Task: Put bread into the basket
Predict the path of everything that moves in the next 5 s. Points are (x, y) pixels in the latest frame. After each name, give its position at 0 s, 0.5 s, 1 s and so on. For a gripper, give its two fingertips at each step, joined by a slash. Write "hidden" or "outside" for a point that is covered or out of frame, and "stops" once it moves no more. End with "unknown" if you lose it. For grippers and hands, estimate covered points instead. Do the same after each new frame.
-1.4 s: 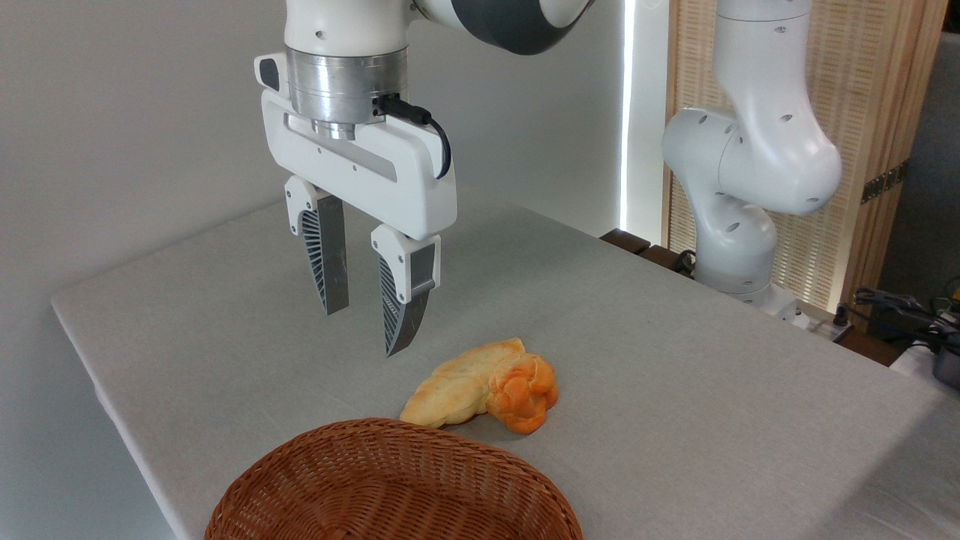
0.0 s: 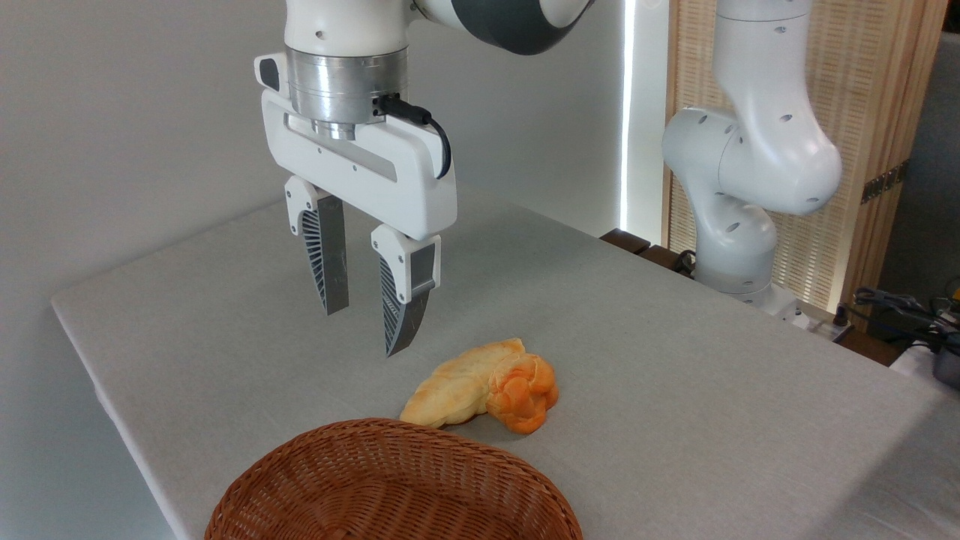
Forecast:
round orange bread roll: (522, 393) (522, 393) (522, 393) (522, 393) (522, 393) (522, 393) (513, 392) (466, 381) (414, 406) (354, 488) (318, 537)
robot gripper: (338, 310)/(398, 353) (337, 310)/(397, 352) (363, 315)/(422, 355) (431, 326)/(489, 363) (489, 343)/(544, 378) (497, 376)/(549, 410) (479, 380)/(528, 414) (438, 368)/(474, 394) (390, 363)/(422, 390) (333, 366)/(374, 408) (298, 368)/(345, 418)

